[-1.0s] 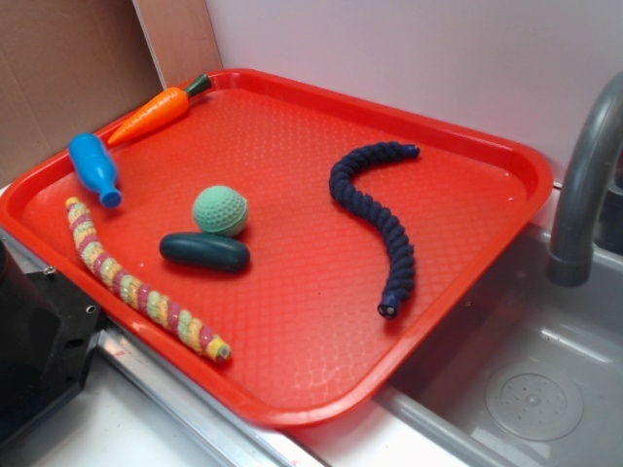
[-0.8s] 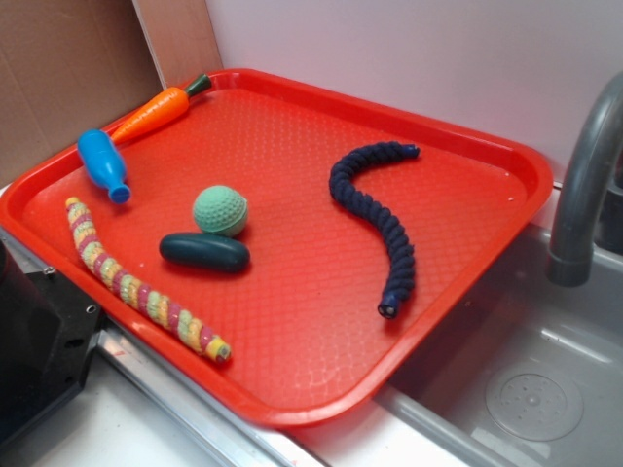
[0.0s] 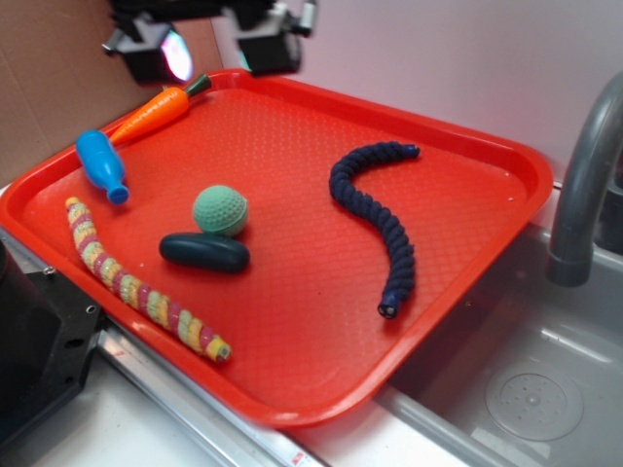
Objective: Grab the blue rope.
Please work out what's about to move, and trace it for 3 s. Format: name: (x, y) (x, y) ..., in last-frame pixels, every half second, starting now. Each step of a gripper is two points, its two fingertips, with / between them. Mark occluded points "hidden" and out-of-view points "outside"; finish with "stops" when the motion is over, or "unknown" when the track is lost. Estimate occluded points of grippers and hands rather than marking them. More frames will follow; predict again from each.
dark blue rope: (372, 210) (372, 210) (374, 210) (379, 211) (323, 167) (216, 51) (194, 34)
green dimpled ball: (220, 211) (220, 211) (220, 211) (220, 211) (216, 209) (198, 201) (163, 187)
blue toy bottle: (101, 164) (87, 170) (90, 169) (87, 171) (92, 169) (90, 169) (97, 166)
robot's right gripper: (185, 72)/(271, 62) (212, 91)/(301, 76) (328, 177)/(405, 168) (340, 194)/(398, 187) (308, 147)/(340, 147) outside outside

